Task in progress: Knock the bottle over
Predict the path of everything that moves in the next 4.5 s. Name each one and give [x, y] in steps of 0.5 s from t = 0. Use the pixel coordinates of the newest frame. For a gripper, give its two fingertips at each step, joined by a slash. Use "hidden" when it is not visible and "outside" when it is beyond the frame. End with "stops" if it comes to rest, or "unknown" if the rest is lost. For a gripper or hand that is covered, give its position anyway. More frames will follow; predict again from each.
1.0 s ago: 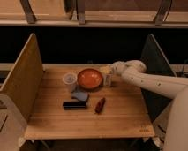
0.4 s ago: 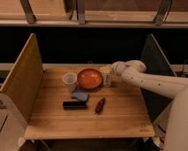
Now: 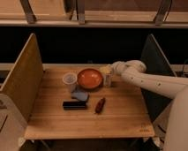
robot's right gripper: [100, 69]/[115, 63] [100, 69]/[115, 63] [100, 69]/[115, 63] [106, 75]/[122, 69] [109, 77]/[116, 73] [116, 58]/[117, 58] [119, 51]/[120, 50] [116, 51]/[117, 51] [110, 54]/[111, 54] [108, 59]/[109, 59]

